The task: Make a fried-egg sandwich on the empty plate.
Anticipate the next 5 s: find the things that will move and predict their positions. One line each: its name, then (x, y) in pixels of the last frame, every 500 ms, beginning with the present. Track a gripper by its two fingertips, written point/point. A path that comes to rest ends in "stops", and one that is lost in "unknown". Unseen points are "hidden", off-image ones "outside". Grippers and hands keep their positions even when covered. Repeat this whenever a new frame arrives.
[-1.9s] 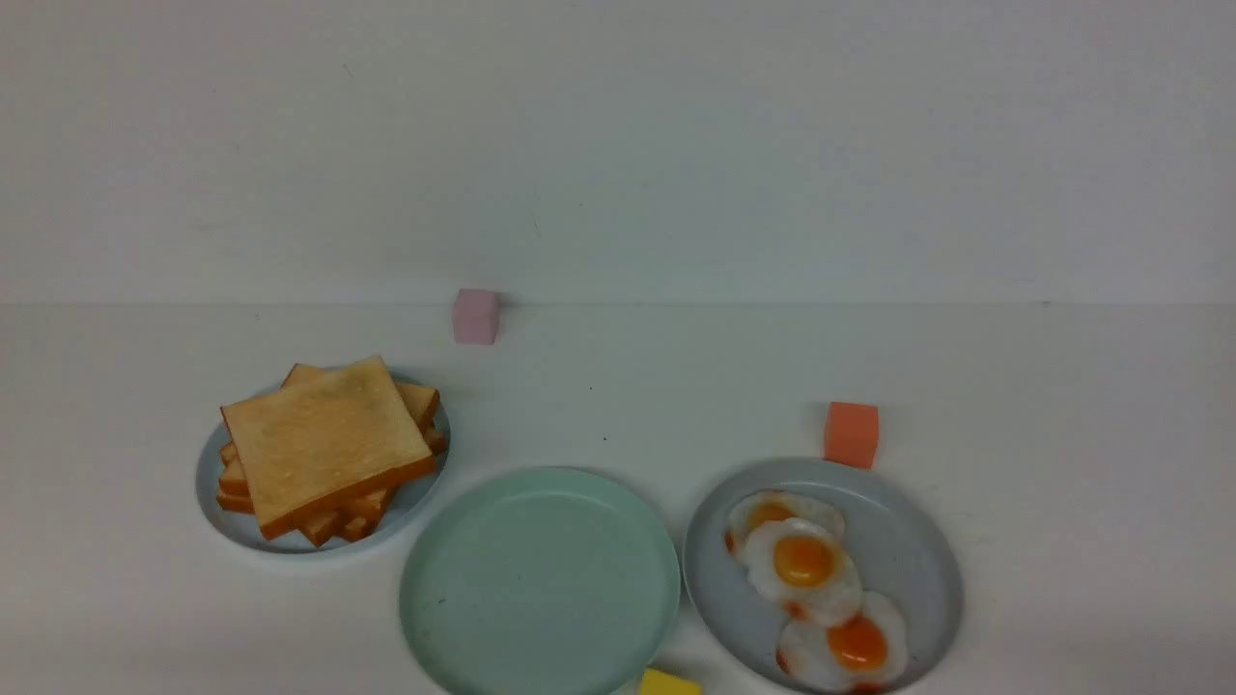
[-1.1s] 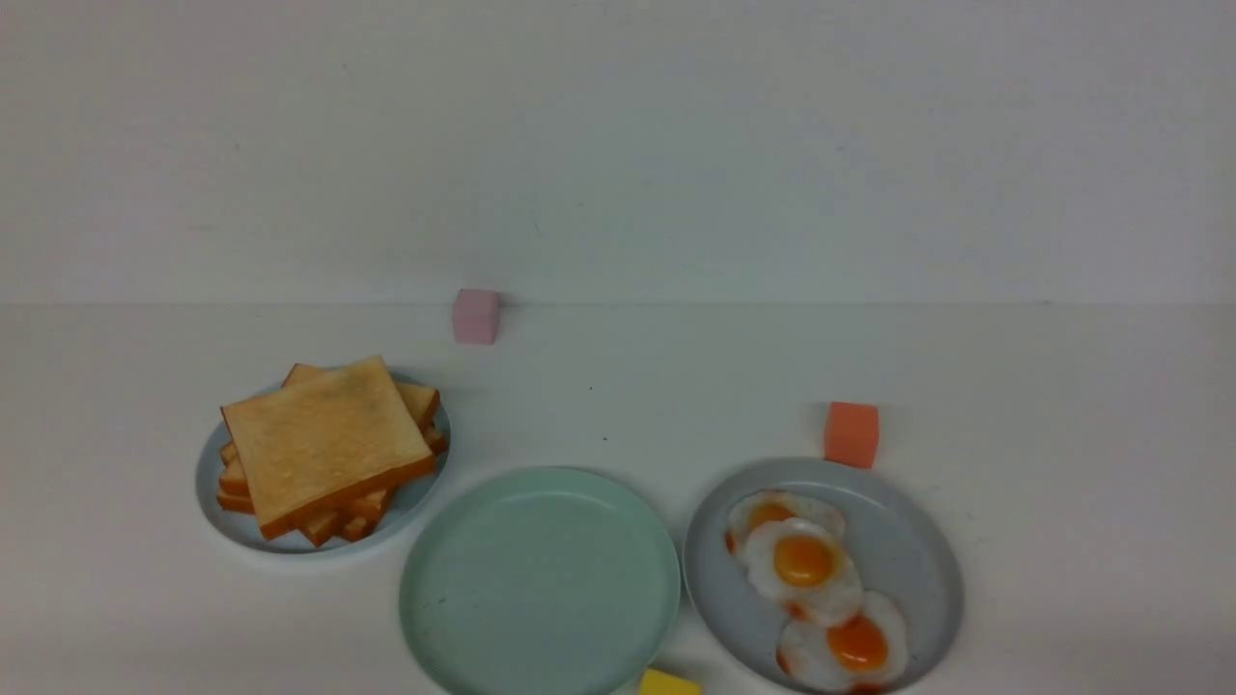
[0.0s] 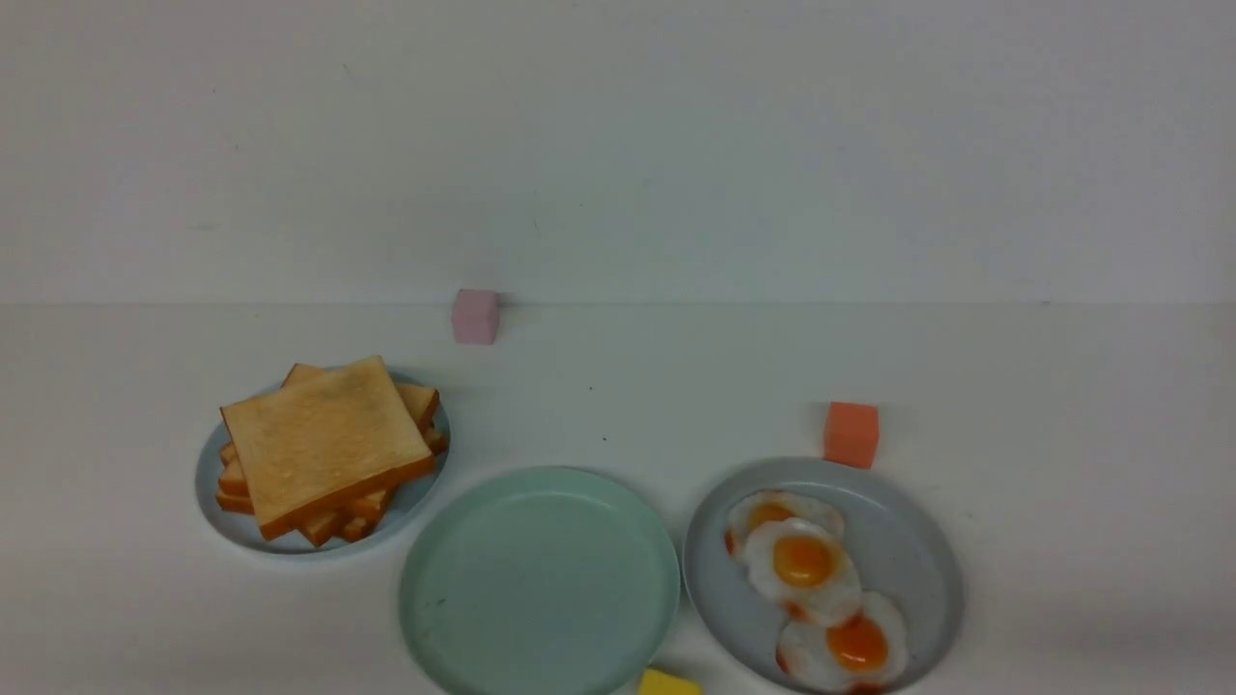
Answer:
toast slice: (328, 444) (328, 444) (328, 444) (328, 444) (328, 444) (328, 444) (328, 444) (328, 444) (330, 449) (448, 471) (535, 544)
robot's left gripper: outside outside outside outside outside (153, 516)/(202, 497) (207, 504)/(248, 481) (233, 502)/(284, 475) (260, 497)/(268, 494) (329, 489)/(334, 488) (454, 570)/(459, 569)
robot's right gripper: outside outside outside outside outside (1040, 498)/(1079, 504) (915, 568)/(963, 560) (924, 599)/(973, 589) (926, 607)/(975, 596) (930, 621)/(979, 610) (934, 610)/(986, 597)

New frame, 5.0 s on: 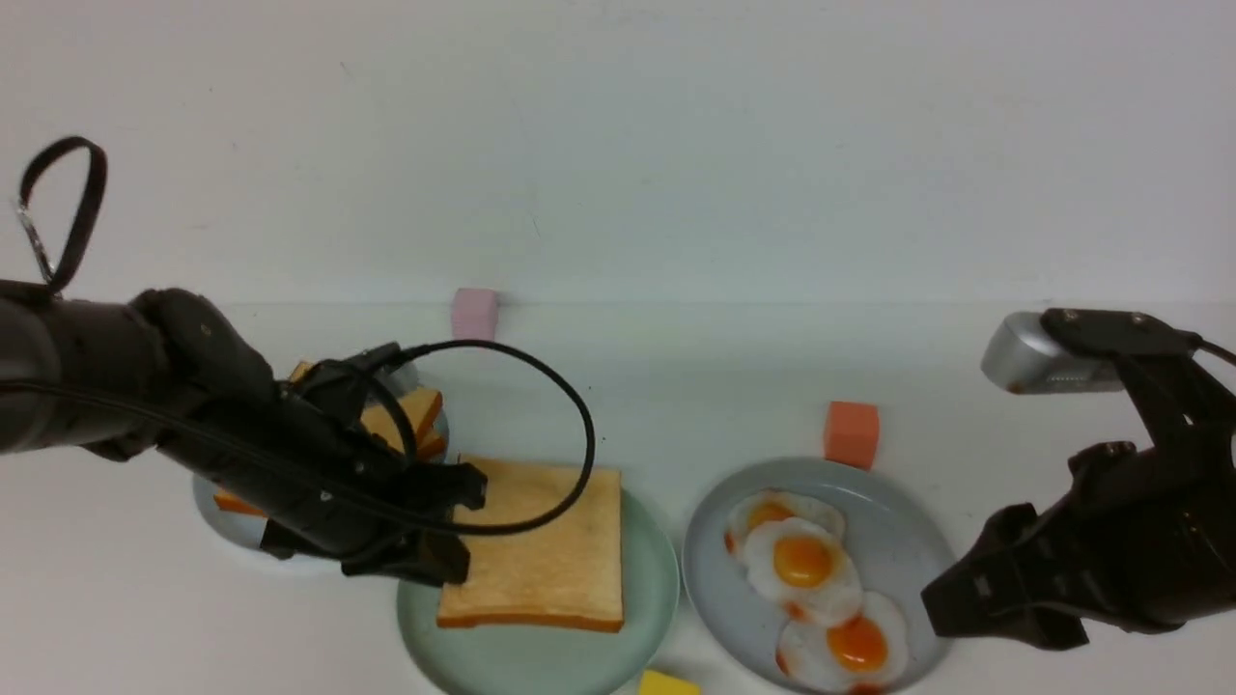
fried egg: (801, 569) (801, 569) (801, 569) (798, 569) (795, 569) (792, 569) (792, 569) (792, 569) (792, 569) (782, 571) (795, 524)
robot's left gripper: (454, 570)/(459, 569) (404, 562)/(469, 552) (368, 601)/(423, 611) (352, 610)/(392, 617) (342, 610)/(384, 618) (341, 612)/(384, 621) (352, 622)/(392, 640) (475, 633)/(491, 681) (476, 628)/(493, 675) (475, 629)/(493, 675) (457, 638)/(476, 682)
robot's right gripper: (934, 610)/(986, 597) (876, 529)/(948, 515) (842, 530)/(888, 529) (831, 570)/(857, 572) (849, 524)/(849, 524) (833, 543)/(860, 545) (817, 556)/(848, 561) (811, 548)/(842, 555) (809, 545)/(846, 552) (786, 559)/(822, 572) (818, 558)/(825, 561)

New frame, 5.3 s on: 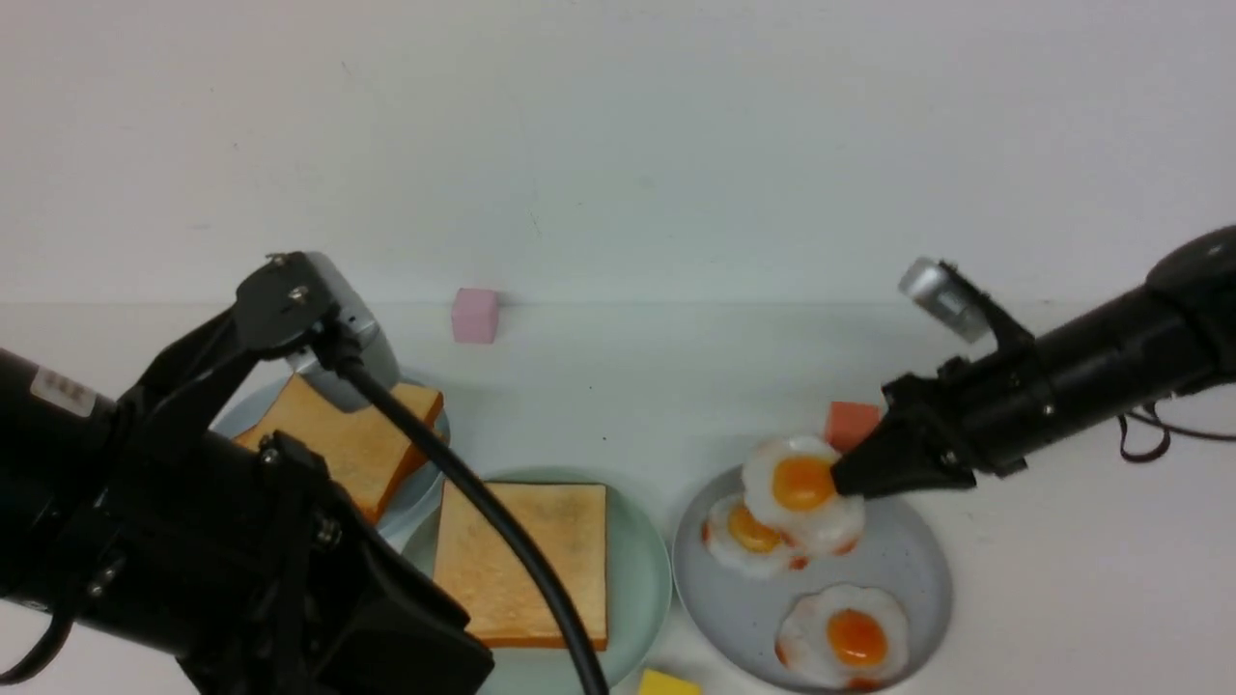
fried egg: (803, 496) (500, 504) (519, 546) (519, 546) (519, 546) (519, 546) (519, 546) hidden hidden hidden hidden
toast slice: (334, 442) (334, 442) (334, 442) (334, 442) (334, 442) (361, 440) (388, 439) (506, 539) (516, 535) (535, 535) (535, 537)
robot's left gripper: (456, 638)/(477, 681) (396, 565)/(428, 594) (382, 568)/(420, 587) (158, 443)/(205, 430) (178, 462)/(243, 430) (244, 482)/(268, 471) (250, 452)/(258, 446) (427, 608)/(435, 601) (422, 585)/(430, 578) (431, 599)/(472, 562) (369, 568)/(449, 550)
robot's right gripper: (838, 486)/(845, 489) (544, 489)/(552, 491) (536, 483)/(587, 490) (664, 431)/(735, 399) (637, 641)/(702, 557) (655, 662)/(713, 581) (668, 665)/(717, 592) (669, 665)/(719, 591) (686, 692)/(733, 616) (690, 693)/(738, 619) (791, 567)/(821, 514)

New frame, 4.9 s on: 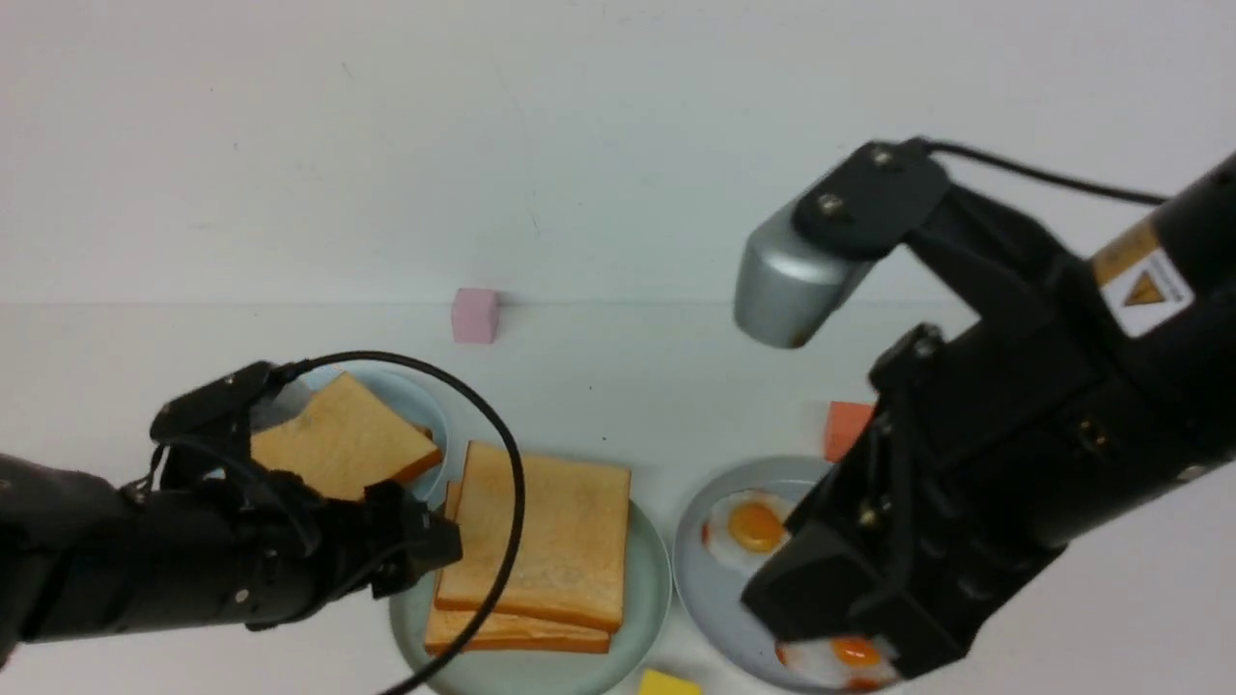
robot's left gripper: (374, 567)/(455, 544) (366, 682)/(366, 682) (115, 654)/(115, 654) outside outside outside outside outside outside stops
robot's right gripper: (771, 609)/(808, 538) (760, 451)/(760, 451) (833, 490)/(833, 490) (943, 609)/(944, 608) (1121, 622)/(1124, 619) (1142, 618)/(1145, 614) (1142, 619)/(1146, 613) (1141, 621)/(1147, 612) (1140, 622)/(1148, 611) (1164, 597)/(1176, 585) outside

